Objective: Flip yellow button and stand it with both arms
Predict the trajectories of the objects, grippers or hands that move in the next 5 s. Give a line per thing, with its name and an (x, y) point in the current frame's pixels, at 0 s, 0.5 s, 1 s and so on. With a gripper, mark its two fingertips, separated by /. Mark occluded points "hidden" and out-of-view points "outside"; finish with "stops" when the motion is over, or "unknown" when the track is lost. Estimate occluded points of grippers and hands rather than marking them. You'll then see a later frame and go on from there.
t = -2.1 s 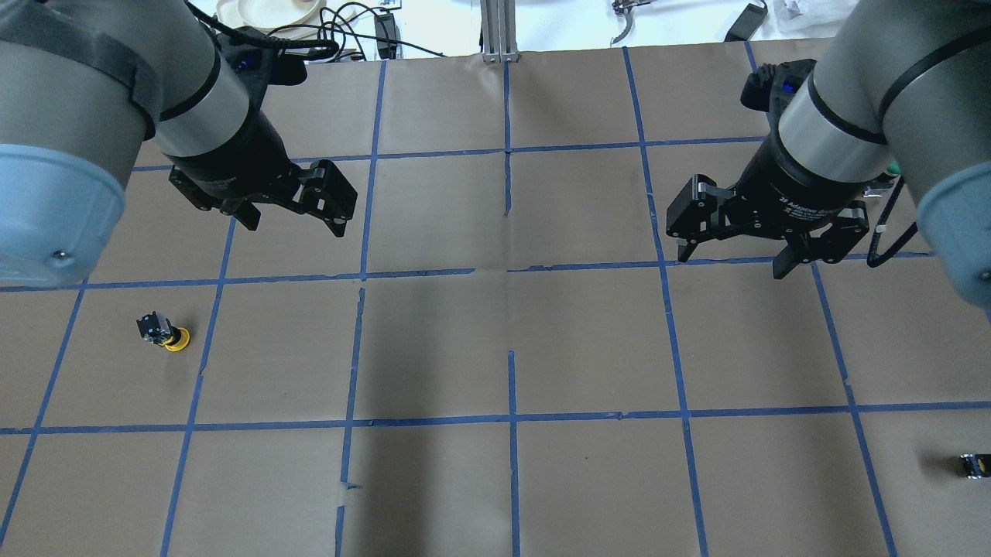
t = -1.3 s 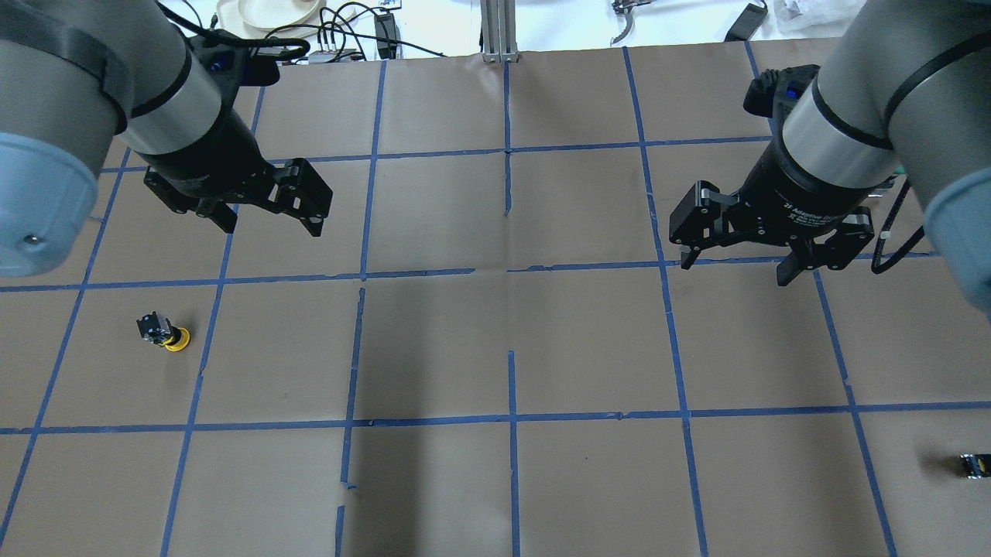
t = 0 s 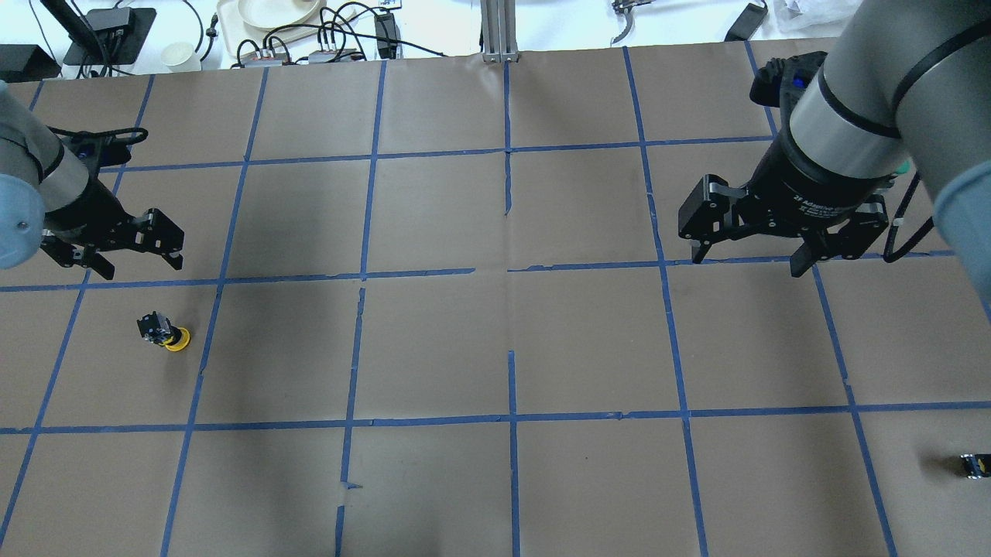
yellow push button: (163, 333) (163, 333) (163, 333) (167, 331) (197, 328) (261, 328) (337, 316) (469, 289) (600, 261) (661, 236) (686, 211)
robot's left gripper: (112, 273)/(176, 263) (108, 315)/(169, 302) (120, 332)/(178, 320) (142, 330)/(181, 321) (154, 322)/(174, 317) (223, 325)/(239, 315) (325, 331)/(335, 313) (439, 323)/(444, 299) (586, 289)/(586, 260) (654, 245)/(648, 214) (666, 226)/(657, 194)
robot's right gripper: (699, 257)/(794, 268) (698, 250)/(792, 261) (694, 234)/(785, 244) (686, 234)/(776, 245) (678, 236)/(767, 249) (680, 235)/(770, 247) (685, 201)/(777, 215) (664, 164)/(753, 188) (657, 142)/(732, 191) (674, 130)/(746, 186) (695, 121)/(766, 184)

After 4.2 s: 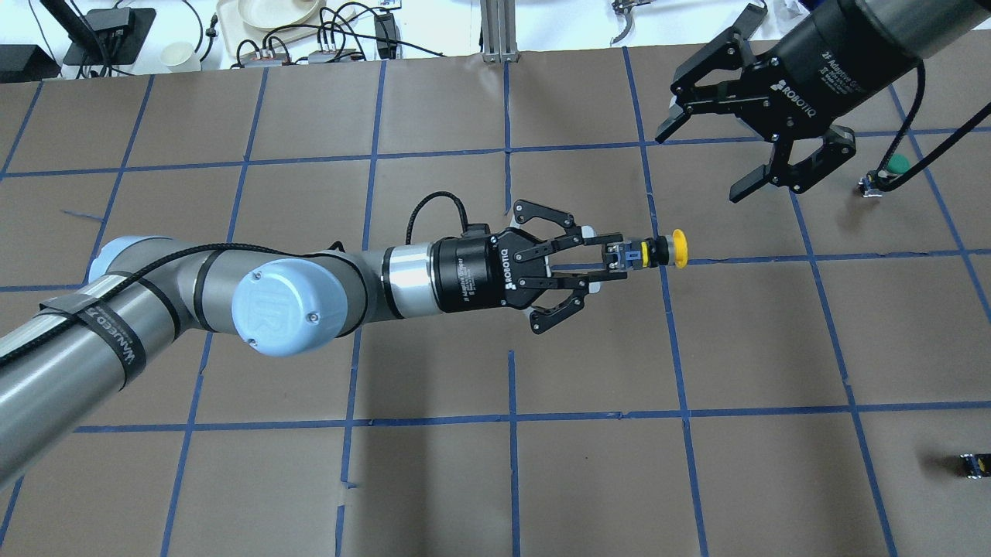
yellow push button: (644, 252) (669, 227) (694, 203) (719, 178) stops
robot's left gripper: (623, 274)/(620, 243) (659, 237)/(651, 205) (676, 219)/(667, 186) (702, 203)/(691, 168) stops
robot's right gripper: (656, 141)/(729, 193) (689, 122)/(761, 180) (690, 125)/(759, 190) (703, 136)/(770, 206) (712, 139)/(779, 214) (713, 149)/(778, 223) (728, 148)/(783, 215) (725, 156)/(771, 216) (729, 165)/(757, 201) stops

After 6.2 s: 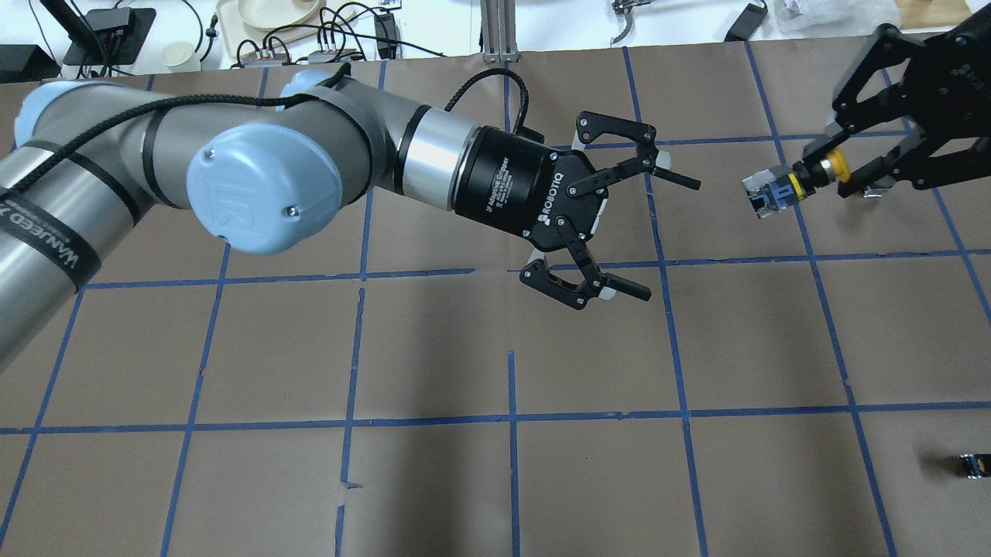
yellow push button: (794, 183) (895, 206) (949, 242) (967, 267) (971, 272) (976, 277) (963, 288) (944, 299) (939, 303) (936, 307) (932, 313)
robot's left gripper: (657, 292)/(700, 193) (533, 302)/(601, 239) (389, 258)/(466, 238) (340, 211)/(418, 201) (268, 206)/(346, 202) (229, 210)/(311, 207) stops
robot's right gripper: (800, 157)/(833, 187) (943, 179)/(978, 189) (984, 215)/outside outside outside outside outside (989, 281)/(989, 254) (979, 287)/(978, 260) (975, 289)/(974, 262) (982, 294)/(983, 243)

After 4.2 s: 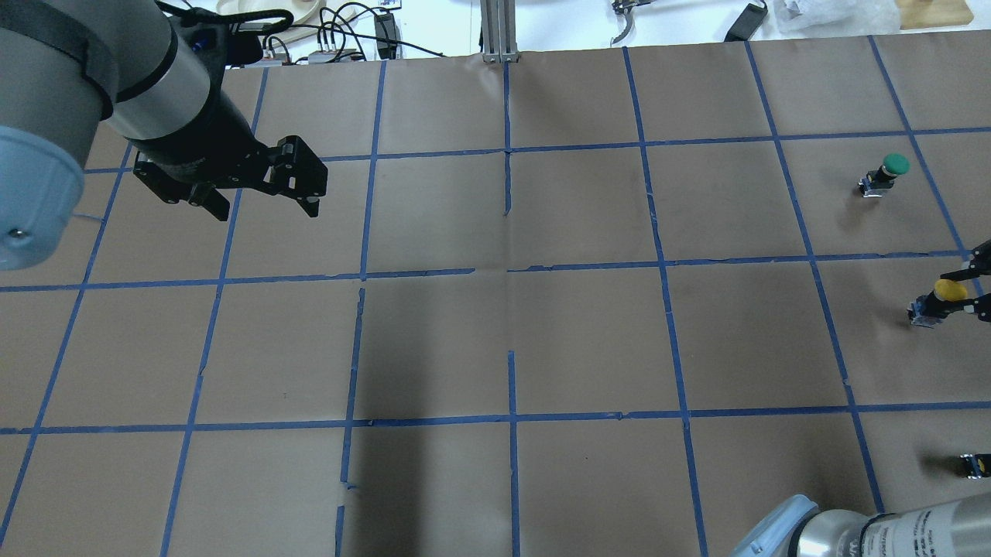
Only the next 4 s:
robot's right gripper: (976, 289)/(976, 262) (975, 292)/(974, 256) (988, 290)/(989, 237) outside (956, 249)/outside (873, 210)/(944, 184) (755, 210)/(840, 199) (730, 239)/(828, 235) (747, 239)/(850, 239)

